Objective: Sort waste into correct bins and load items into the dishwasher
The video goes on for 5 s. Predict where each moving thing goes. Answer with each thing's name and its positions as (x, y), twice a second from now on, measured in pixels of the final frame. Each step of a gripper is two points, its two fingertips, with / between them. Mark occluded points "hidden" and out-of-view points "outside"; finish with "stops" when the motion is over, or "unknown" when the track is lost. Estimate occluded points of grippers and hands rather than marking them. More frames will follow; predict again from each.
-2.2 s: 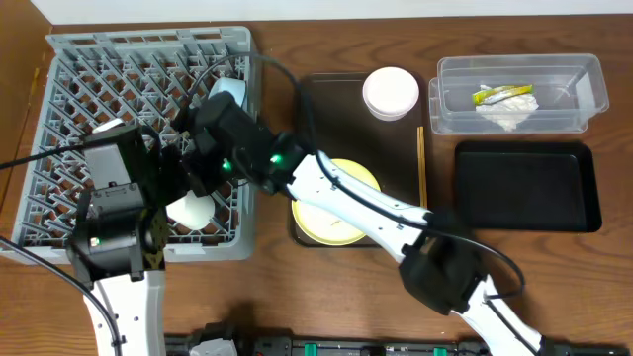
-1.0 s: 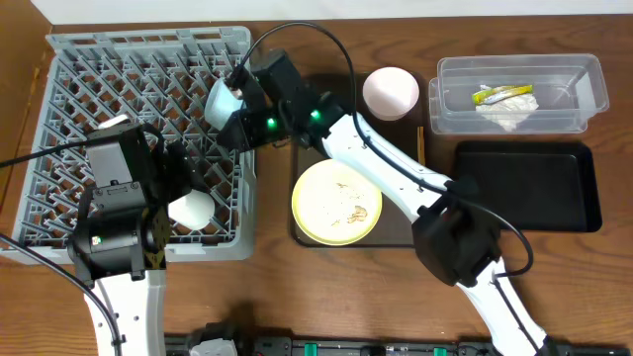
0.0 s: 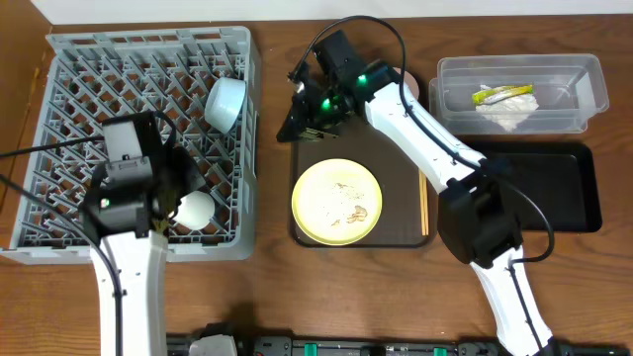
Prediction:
pale pink bowl: (391, 93) (391, 93) (391, 93) (391, 93) (391, 93) (391, 93) (391, 93) (391, 98) (392, 104) (298, 104) (205, 104)
left gripper: (203, 187)/(180, 216) (201, 188)/(178, 216) (200, 190)/(178, 216) (200, 192)/(178, 217) (201, 192)/(179, 219) (186, 201)/(167, 227) (167, 213)/(151, 237) (153, 217)/(140, 239) (139, 222)/(129, 241) stops
right gripper: (278, 137)/(289, 140) (280, 141)/(291, 144) (280, 142)/(291, 144) (280, 142)/(291, 144) (280, 142)/(291, 144) (299, 113)/(306, 124) (323, 77)/(325, 99) (336, 94)/(345, 108) (349, 111)/(364, 118) (270, 110)/(282, 116) (192, 108)/(201, 115)

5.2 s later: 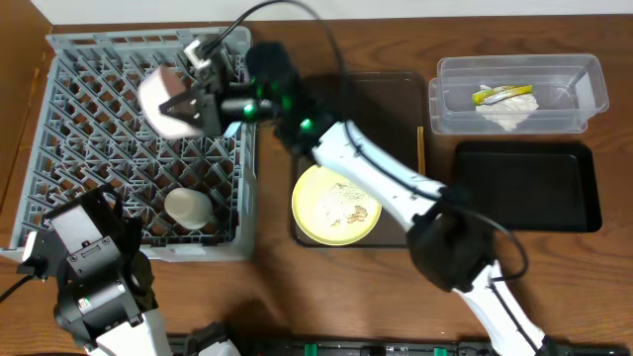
pale pink bowl: (167, 104) (161, 131) (162, 136) (167, 135) (174, 134) stops
right gripper: (160, 108)/(168, 115) (152, 130)/(160, 136) (155, 135)/(163, 140) (162, 135)/(169, 141) (167, 130)/(174, 137) (165, 118)/(174, 127) (166, 122)/(176, 132) (172, 136)/(183, 148) (188, 139)/(193, 154) (174, 129)/(184, 149) (166, 132)/(180, 151)

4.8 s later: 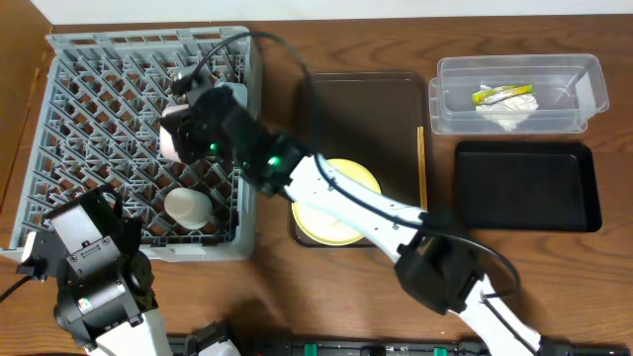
pale pink bowl: (176, 133) (181, 129) (176, 131) (177, 131) (177, 131) (177, 130) (178, 128) (172, 117) (153, 130) (127, 164) (184, 132)
right gripper: (161, 122)/(176, 144) (174, 147)/(185, 160) (174, 132)/(184, 150) (193, 127)/(195, 150) (182, 137)/(190, 155) (175, 145)/(186, 158) (171, 150)/(182, 160) (163, 139)/(173, 146) (147, 152)/(157, 157) (129, 189)/(139, 191) (185, 150)/(193, 154)

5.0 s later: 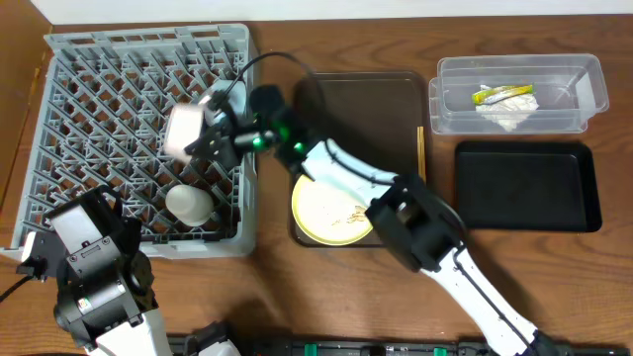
pale pink bowl: (184, 132) (183, 131) (195, 158) stops
right gripper: (185, 150)/(193, 154) (183, 146)/(191, 150) (173, 147)/(179, 142) (193, 123)/(200, 124) (270, 103)/(283, 110) (359, 120)/(383, 121) (396, 139)/(423, 138) (402, 156)/(425, 153) (404, 156)/(425, 153) (405, 160)/(421, 156) (404, 162)/(420, 158)

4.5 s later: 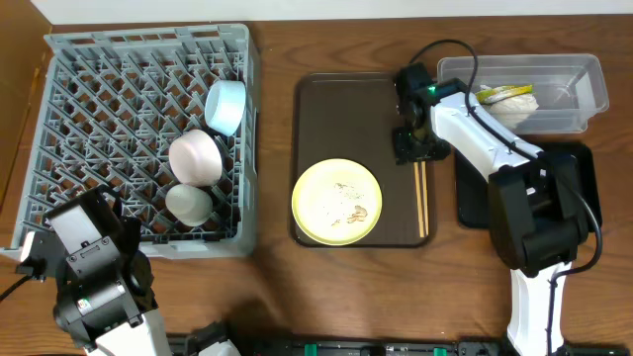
wooden chopstick: (417, 183) (417, 183) (416, 183) (407, 175) (354, 142) (285, 115) (240, 144) (230, 168) (230, 182) stops
right gripper: (405, 160)/(421, 156) (404, 162)/(420, 158) (405, 164)/(418, 162) (399, 156)/(409, 155) (350, 121)/(358, 123) (283, 96)/(289, 100) (237, 131)/(244, 135) (226, 154)/(234, 155) (247, 145)/(263, 147) (348, 109)/(372, 111) (388, 152)/(423, 149)

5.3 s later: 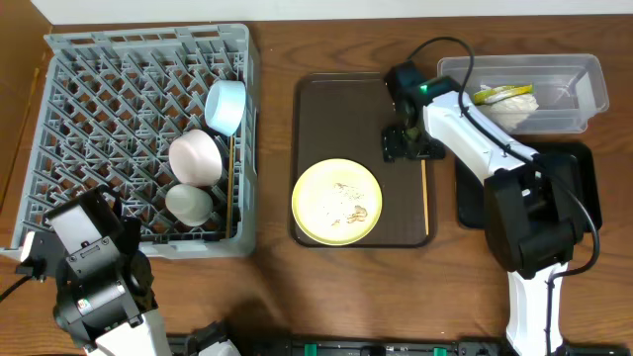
wooden chopstick: (424, 181) (425, 181) (418, 180) (368, 138) (290, 133) (224, 164) (223, 176) (227, 182) stops
right gripper: (389, 158)/(425, 155) (394, 164)/(425, 161) (404, 161)/(420, 160) (362, 119)/(370, 120) (286, 116)/(293, 119) (221, 154)/(227, 155) (218, 169)/(227, 171) (232, 163)/(251, 166) (316, 131)/(342, 131) (288, 196)/(307, 208) (280, 225)/(300, 239)

